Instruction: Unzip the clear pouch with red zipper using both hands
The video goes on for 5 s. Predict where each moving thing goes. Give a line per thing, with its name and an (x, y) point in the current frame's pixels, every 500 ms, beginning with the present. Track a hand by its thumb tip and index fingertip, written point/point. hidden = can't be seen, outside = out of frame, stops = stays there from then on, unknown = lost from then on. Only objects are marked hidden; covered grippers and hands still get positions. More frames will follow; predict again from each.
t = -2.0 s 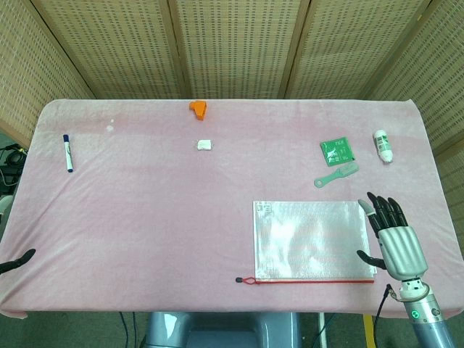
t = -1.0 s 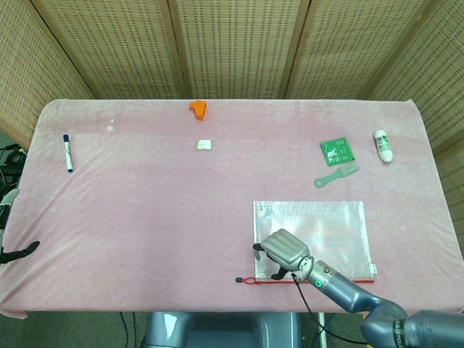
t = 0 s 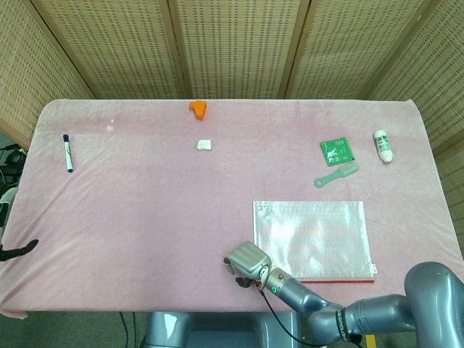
clear pouch with red zipper: (312, 241) (312, 241) (312, 241) (312, 241) (311, 241) (306, 239) (289, 235) (270, 232) (261, 231) stops
left robot hand: (38, 241)/(17, 189) (39, 242)/(19, 189) (40, 242)/(20, 189) (41, 242)/(21, 189) (41, 242)/(22, 190) (42, 243)/(23, 190) (45, 243)/(27, 190) (65, 233)/(52, 181) (116, 219)/(114, 171) (169, 221)/(175, 181) (202, 229)/(210, 192)
right robot hand: (237, 280)/(234, 274) (243, 282)/(240, 275) (245, 280)/(243, 275) (245, 279)/(245, 277) (243, 277)/(242, 276) (236, 266)/(236, 265) (228, 244)/(227, 242) (219, 228)/(217, 225) (213, 222)/(212, 219) (216, 217)/(215, 214) (220, 212)/(219, 209)

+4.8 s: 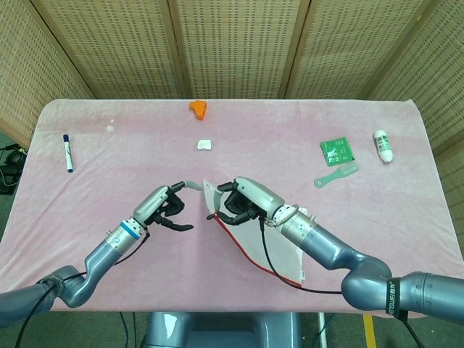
clear pouch with red zipper: (259, 229) (260, 229) (261, 229) (260, 225) (249, 210) (249, 208) (239, 195) (226, 184) (219, 180) (220, 181) (217, 188)
left robot hand: (193, 227)/(202, 189) (215, 233)/(223, 196) (223, 228)/(223, 206) (218, 210)/(220, 207) (217, 202)/(218, 197) (217, 199)/(219, 194) (209, 187)/(211, 182) (190, 170)/(192, 165) (176, 160)/(178, 155) (173, 160)/(175, 156) (168, 170)/(165, 143)
right robot hand: (218, 213)/(217, 210) (223, 210)/(221, 207) (225, 210)/(223, 207) (226, 211)/(225, 208) (240, 222)/(239, 220) (238, 226)/(236, 223) (247, 227)/(245, 224) (268, 229)/(267, 225) (288, 230)/(287, 226) (297, 228)/(295, 224) (310, 225)/(304, 203)

